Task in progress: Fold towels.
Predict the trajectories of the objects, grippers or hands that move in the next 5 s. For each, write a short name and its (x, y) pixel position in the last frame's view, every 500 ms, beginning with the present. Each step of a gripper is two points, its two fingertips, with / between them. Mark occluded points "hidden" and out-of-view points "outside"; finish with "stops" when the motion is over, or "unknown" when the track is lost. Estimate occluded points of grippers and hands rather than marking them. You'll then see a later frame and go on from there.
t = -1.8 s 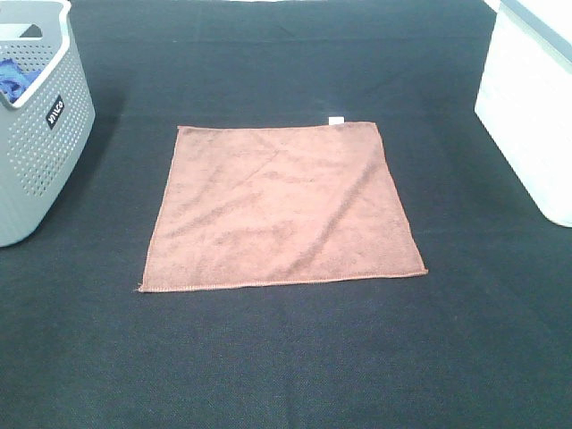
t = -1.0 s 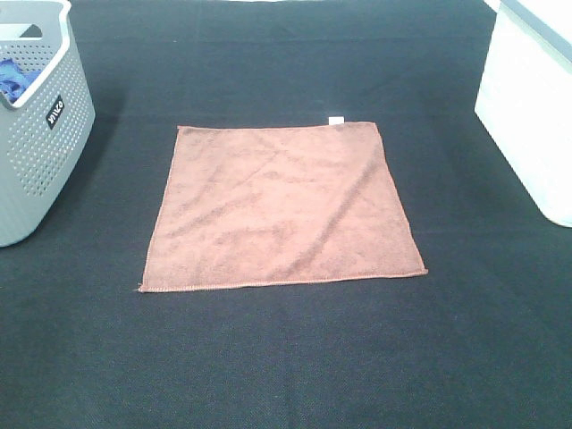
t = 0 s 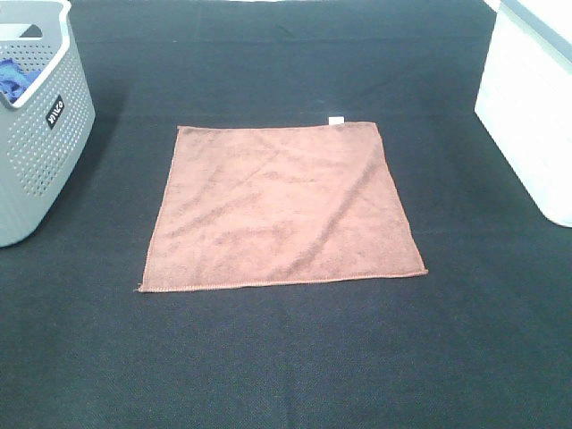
left gripper: outside outside outside outside outside outside outside (91, 270)/(49, 293) (121, 268)/(79, 292) (141, 254)/(104, 276) (170, 241)/(136, 262)
right gripper: outside outside outside outside outside outside outside (487, 216)/(550, 240) (418, 217)/(473, 242) (404, 221)/(455, 244) (385, 223)/(433, 244)

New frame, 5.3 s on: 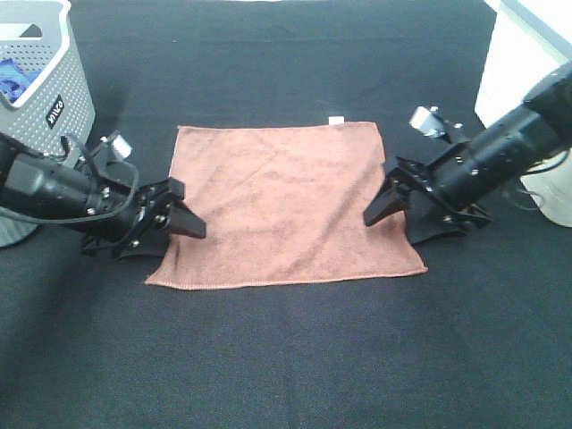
orange-brown towel: (282, 207) (283, 207) (279, 224) (277, 228) (275, 187) (274, 176) (274, 177) (273, 179) (274, 179) (275, 178) (238, 167)
left gripper: (205, 235)/(172, 254) (195, 248)/(188, 252) (168, 287)/(162, 289) (157, 266)/(153, 268) (171, 163)/(166, 165) (184, 149)/(180, 152) (189, 152)/(170, 159) (190, 161)/(156, 173) (179, 185)/(147, 195) (177, 184)/(172, 186) (138, 136)/(134, 139)
right gripper: (366, 223)/(411, 241) (380, 238)/(387, 241) (397, 264)/(402, 266) (398, 246)/(403, 247) (379, 151)/(383, 153) (374, 142)/(378, 144) (364, 146)/(389, 155) (360, 150)/(404, 166) (377, 154)/(424, 170) stops

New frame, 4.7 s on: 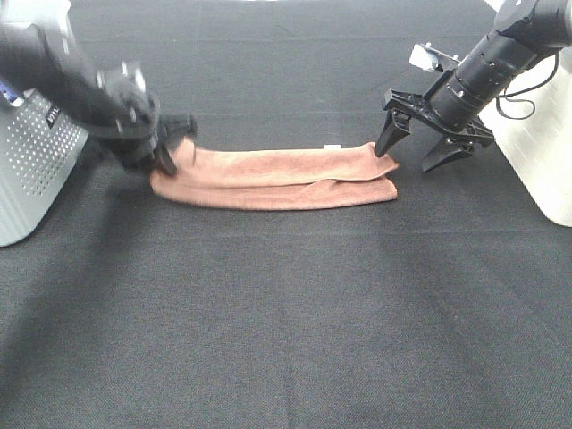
orange-brown towel: (273, 178) (213, 159) (248, 173) (260, 176) (267, 179) (267, 179) (267, 179) (269, 179) stops
left gripper: (174, 172)/(170, 174) (119, 111)/(115, 114) (241, 125)/(236, 128) (296, 137)/(271, 149) (333, 128)/(288, 141) (250, 27)/(196, 46) (226, 23)/(178, 46) outside outside outside outside
right gripper: (377, 155)/(424, 170) (377, 156)/(424, 172) (377, 157)/(424, 173) (377, 157)/(423, 173) (366, 147)/(408, 166) (266, 111)/(305, 140) (253, 134)/(289, 160) (303, 103)/(347, 121) (354, 71)/(405, 81) (400, 42)/(459, 45) outside

